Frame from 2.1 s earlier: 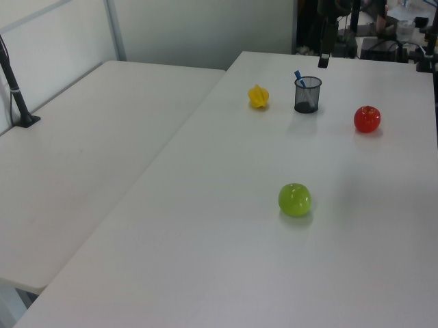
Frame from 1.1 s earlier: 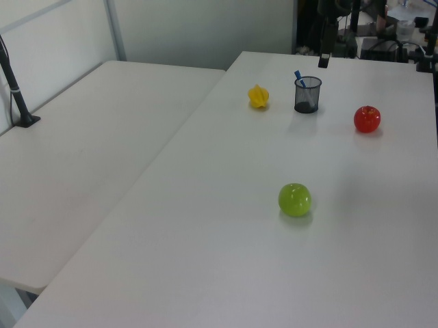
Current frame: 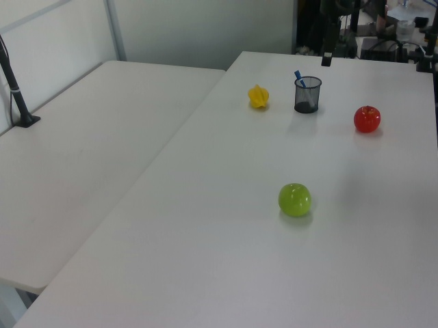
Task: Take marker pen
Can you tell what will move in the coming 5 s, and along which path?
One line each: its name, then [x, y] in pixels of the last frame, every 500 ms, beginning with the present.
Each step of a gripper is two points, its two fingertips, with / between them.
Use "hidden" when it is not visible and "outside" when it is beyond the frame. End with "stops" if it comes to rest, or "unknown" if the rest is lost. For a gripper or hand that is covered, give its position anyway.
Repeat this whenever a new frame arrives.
blue and white marker pen: [305, 90] [305, 90] [305, 90] [305, 90] [305, 90] [305, 90] [305, 90] [306, 90] [306, 72] [311, 43] [305, 53]
gripper: [327, 53]/[325, 65] [330, 37]/[325, 47] [335, 20]/[324, 30] [328, 26]/[315, 35] [316, 44]/[305, 51] [306, 61]/[296, 68] [301, 70]/[294, 75] [298, 72]/[295, 74] [297, 52]/[294, 54] [303, 19]/[300, 20] [294, 29]/[291, 30]

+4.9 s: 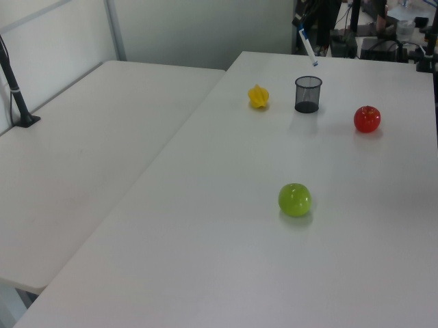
blue and white marker pen: [307, 46] [297, 76] [285, 124] [278, 160] [275, 179] [268, 190] stops
gripper: [298, 22]/[295, 23] [281, 53]/[279, 55] [266, 104]/[264, 106] [258, 141]/[256, 144] [252, 165]/[251, 168] [247, 168]/[245, 173] [247, 150]/[240, 164] [276, 105]/[268, 118] [325, 58]/[316, 69] [346, 51]/[338, 62] [335, 44]/[329, 53]

